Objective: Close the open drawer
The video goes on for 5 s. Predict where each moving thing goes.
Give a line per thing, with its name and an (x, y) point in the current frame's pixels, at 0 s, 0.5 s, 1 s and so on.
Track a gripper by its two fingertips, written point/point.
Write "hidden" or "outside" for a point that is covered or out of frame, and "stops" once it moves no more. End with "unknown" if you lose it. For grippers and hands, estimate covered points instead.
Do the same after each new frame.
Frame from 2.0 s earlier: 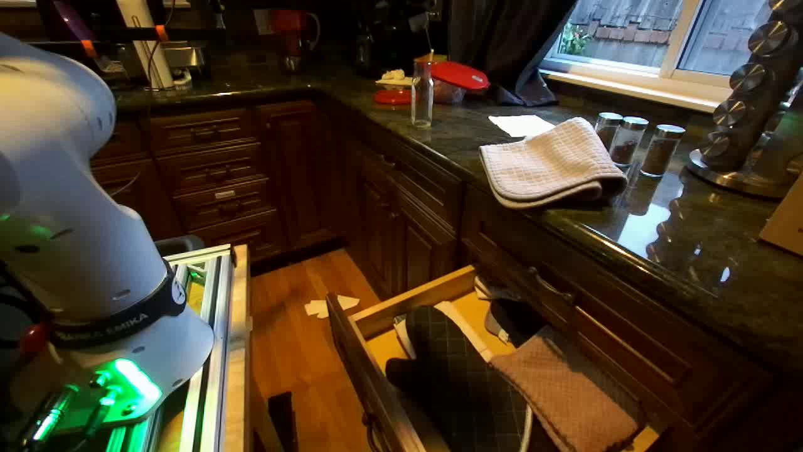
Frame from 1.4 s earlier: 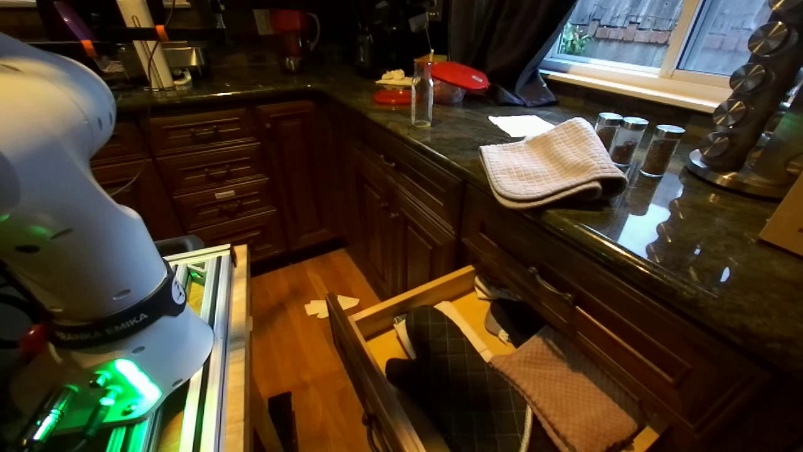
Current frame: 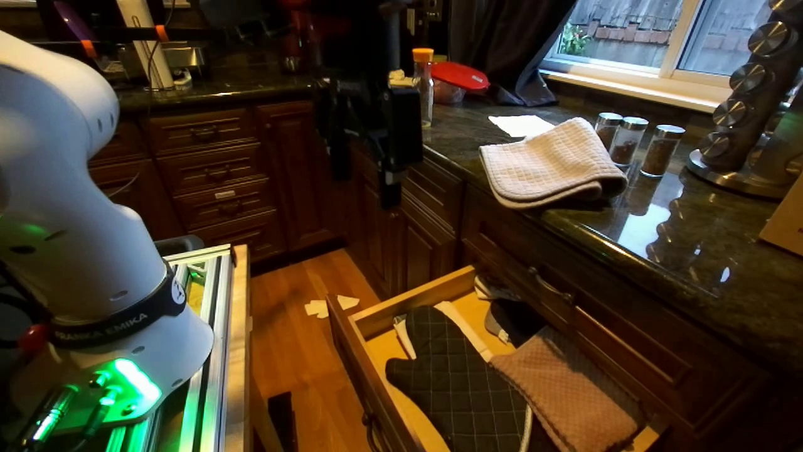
dark wooden drawer: (469, 375) (469, 375) (469, 375) (469, 375) (469, 375) (469, 375) (469, 375) (472, 375) (485, 373) (501, 370) (513, 369)
gripper: (390, 204)/(345, 181) (430, 306)/(384, 264) (442, 393)/(400, 339) (449, 408)/(407, 352) (405, 440)/(368, 381) outside/(324, 423) outside/(339, 450) outside/(372, 434) outside/(404, 410) (458, 432)/(421, 390) (461, 432)/(424, 390)

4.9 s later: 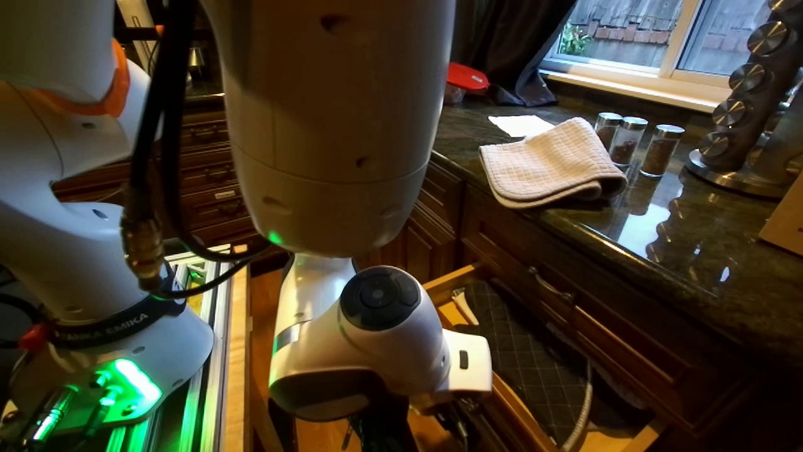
dark wooden drawer: (512, 369) (523, 368) (530, 367) (538, 367) (544, 366) (549, 364) stops
gripper: (461, 431)/(424, 390) (473, 422)/(435, 383) (499, 405)/(463, 370) (519, 387)/(483, 354) (531, 372)/(495, 341) (540, 367)/(504, 337) (555, 348)/(517, 319) (556, 355)/(517, 326) (545, 341)/(502, 313) (493, 310)/(451, 285) (486, 263)/(443, 241)

